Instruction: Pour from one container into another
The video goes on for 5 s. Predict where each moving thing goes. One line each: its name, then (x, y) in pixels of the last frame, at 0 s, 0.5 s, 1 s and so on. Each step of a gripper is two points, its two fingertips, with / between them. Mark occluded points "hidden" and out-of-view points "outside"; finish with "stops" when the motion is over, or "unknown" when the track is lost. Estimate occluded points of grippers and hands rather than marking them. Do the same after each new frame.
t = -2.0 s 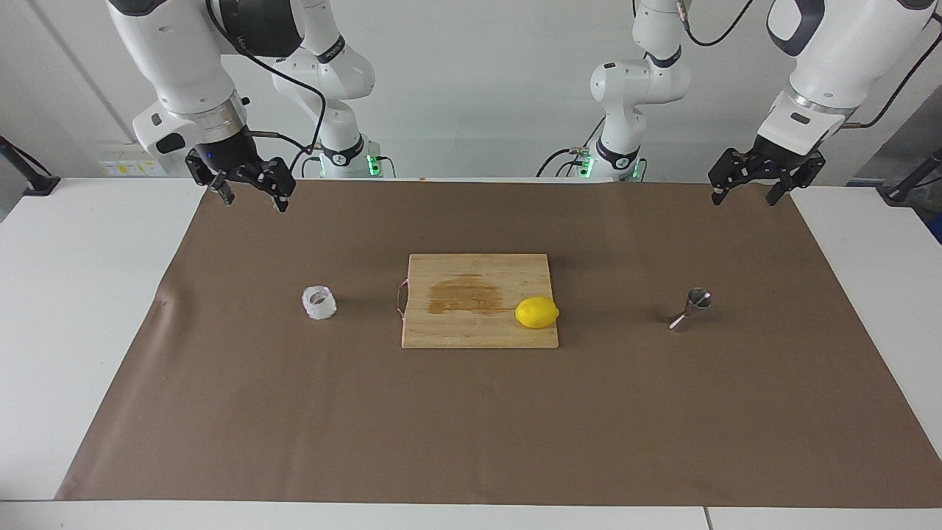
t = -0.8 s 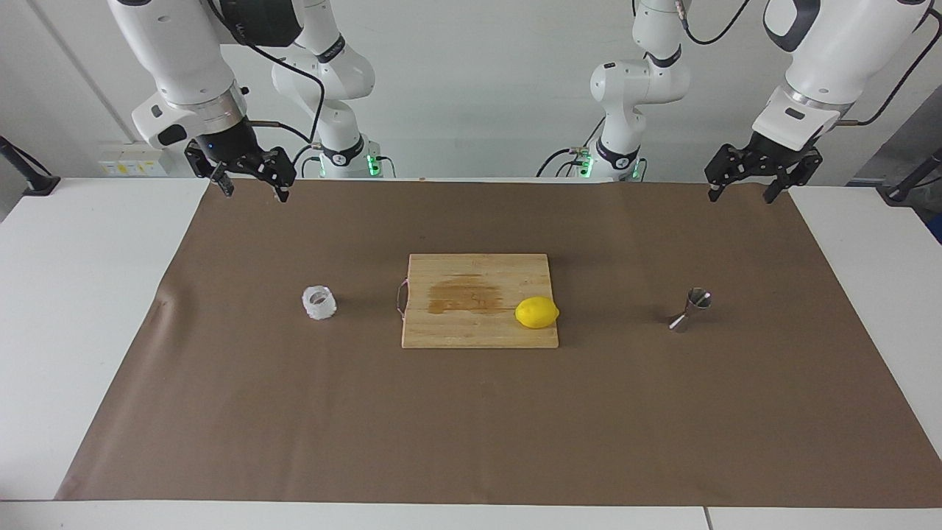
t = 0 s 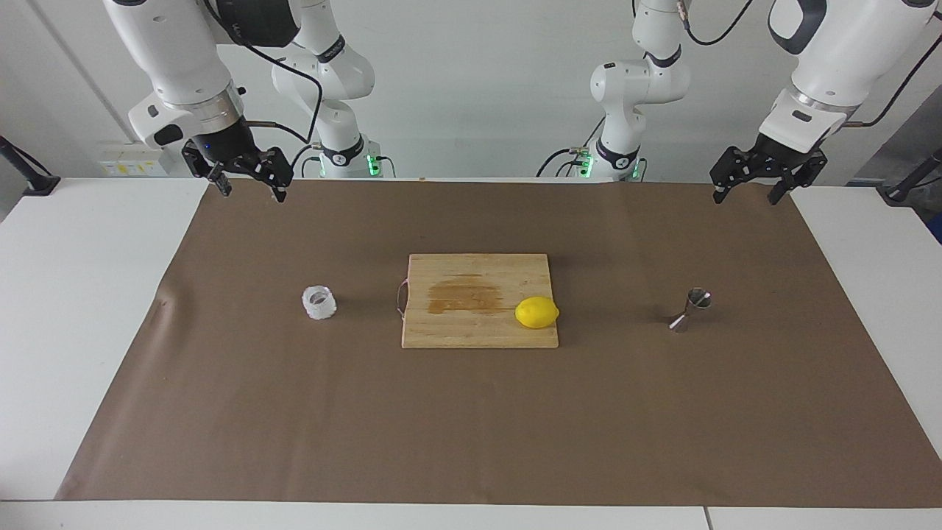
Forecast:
robot's left gripper: (722, 200)/(772, 200) (720, 242)/(756, 242) (716, 270)/(735, 264) (708, 279)/(706, 253) (718, 290)/(709, 260) (730, 304)/(714, 273) (722, 315)/(706, 283) (713, 319)/(697, 287) (707, 323)/(692, 287) stops

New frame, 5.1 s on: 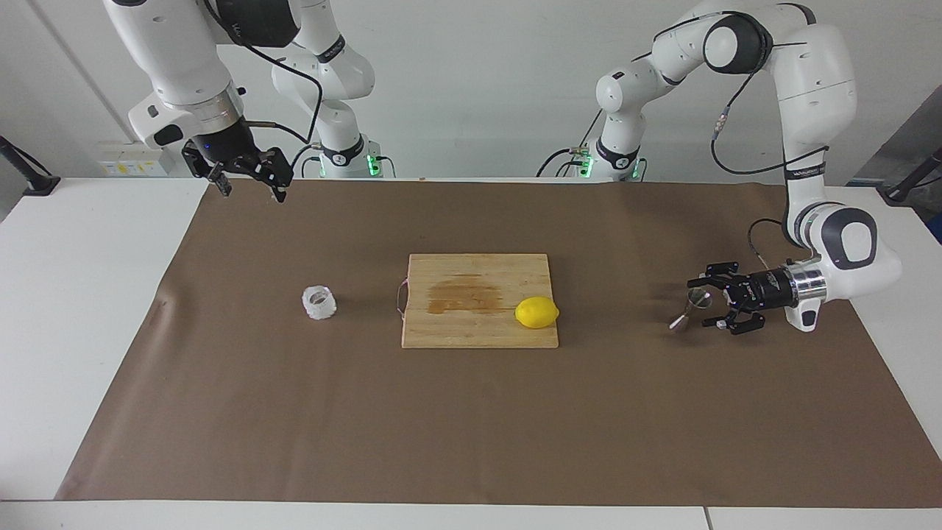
metal jigger: (690, 309) (687, 311) (680, 311) (638, 298) (586, 281) (527, 283) (475, 290) (459, 286) (442, 281) stops
robot's left gripper: (706, 323)/(691, 287) (695, 315)/(688, 297) (688, 315)/(682, 297) (644, 298)/(641, 280) (589, 279)/(589, 261) (527, 283)/(529, 265) (471, 292)/(472, 274) (443, 287)/(443, 269) (436, 283)/(436, 266) (437, 286)/(436, 270) (439, 290)/(438, 270)

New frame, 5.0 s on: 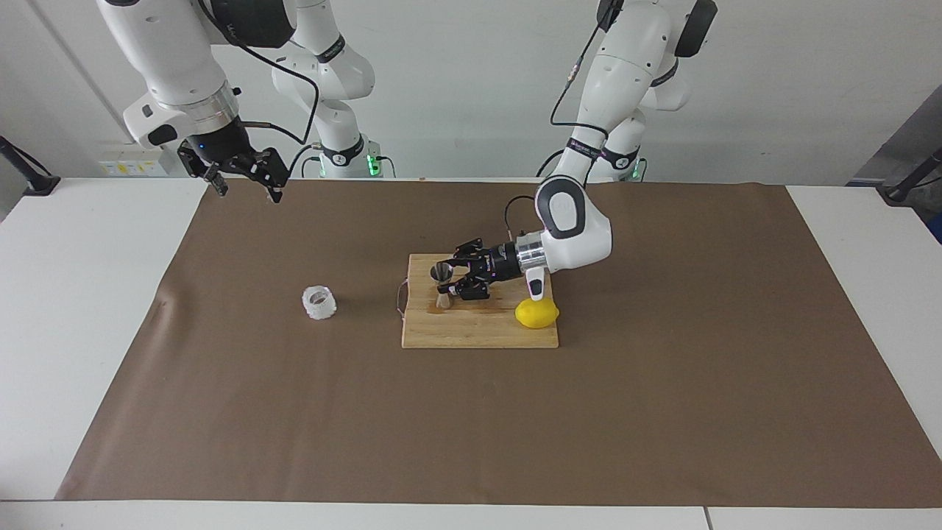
robot's left gripper: (439, 290)/(438, 270) (454, 301)/(453, 269) (495, 302)/(504, 278) (552, 294)/(571, 278) (591, 284)/(624, 272) (649, 259)/(691, 254) (691, 231)/(739, 229) (713, 212)/(762, 207) stops
robot's right gripper: (226, 192)/(276, 198) (226, 196)/(277, 202) (238, 224)/(290, 212) (260, 265)/(298, 235) (282, 296)/(301, 259) (289, 304)/(298, 269) (307, 316)/(311, 283) (316, 317)/(319, 284) (320, 319)/(324, 286) (327, 314)/(329, 296) (335, 316)/(338, 297)

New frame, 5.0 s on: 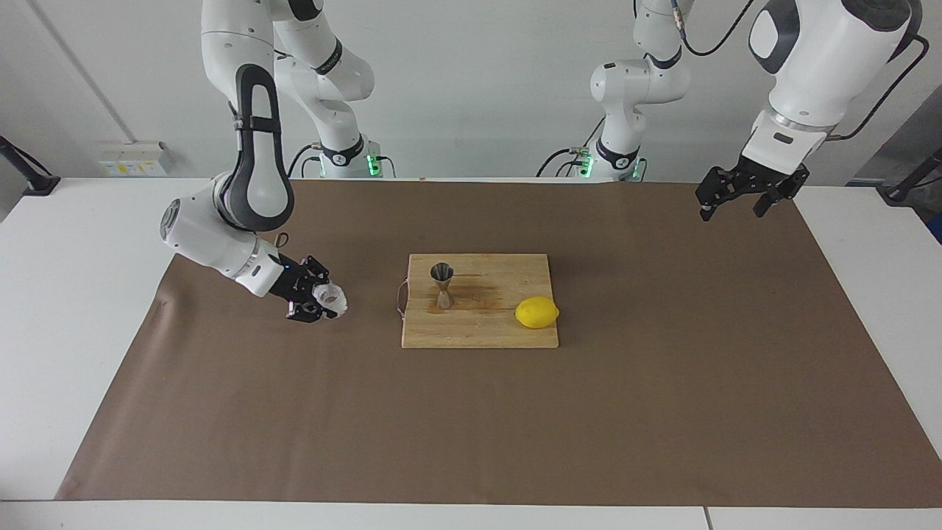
small clear glass: (330, 300) (356, 287) (380, 278) (402, 271) (414, 268) stops
robot's right gripper: (335, 316)/(338, 297) (361, 304)/(365, 284) (381, 297)/(385, 277) (399, 292)/(404, 272) (410, 287)/(413, 268) (413, 285)/(413, 267) stops

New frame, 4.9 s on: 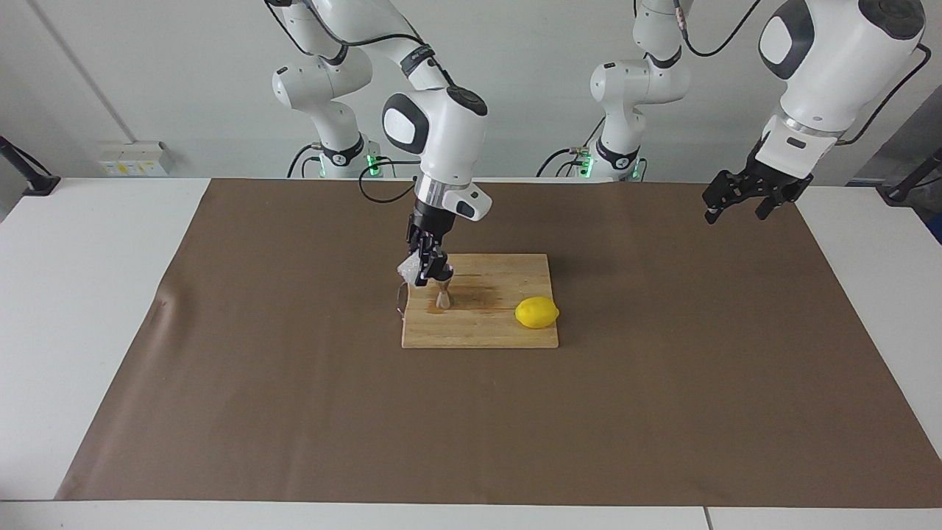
small clear glass: (417, 268) (417, 268) (417, 263) (418, 261) (411, 264) (384, 271) (354, 279) (336, 286) (326, 291) stops
robot's right gripper: (420, 285)/(413, 270) (421, 285)/(414, 270) (423, 279)/(417, 264) (423, 278)/(419, 262) (416, 280)/(415, 263) (389, 289)/(390, 270) (356, 298)/(358, 278) (341, 302)/(344, 283) (331, 306)/(333, 288) (325, 310)/(328, 284) (319, 308)/(324, 274)

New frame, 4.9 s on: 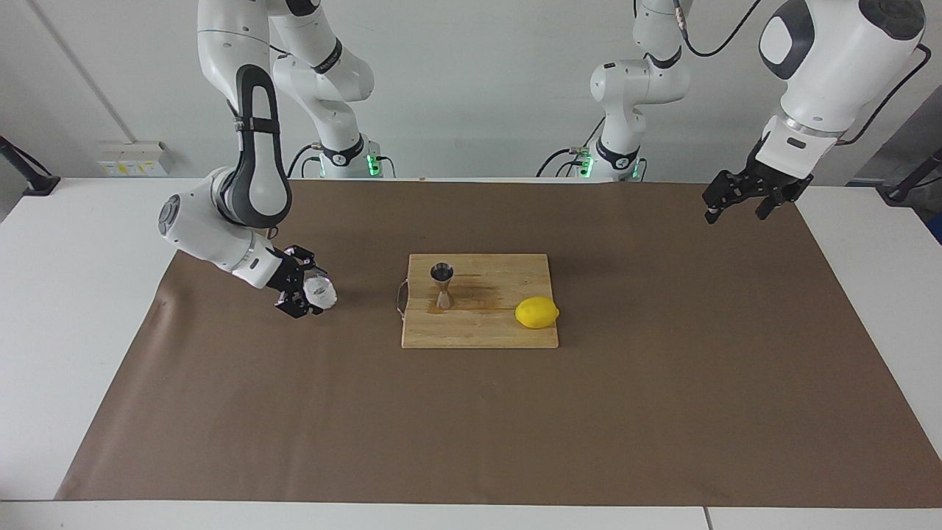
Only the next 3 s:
robot's right gripper: (321, 311)/(325, 277) (307, 298)/(320, 262) (283, 273)/(315, 240) (236, 239)/(288, 225) (220, 213)/(272, 213) (218, 200)/(268, 206) (219, 197)/(269, 204)

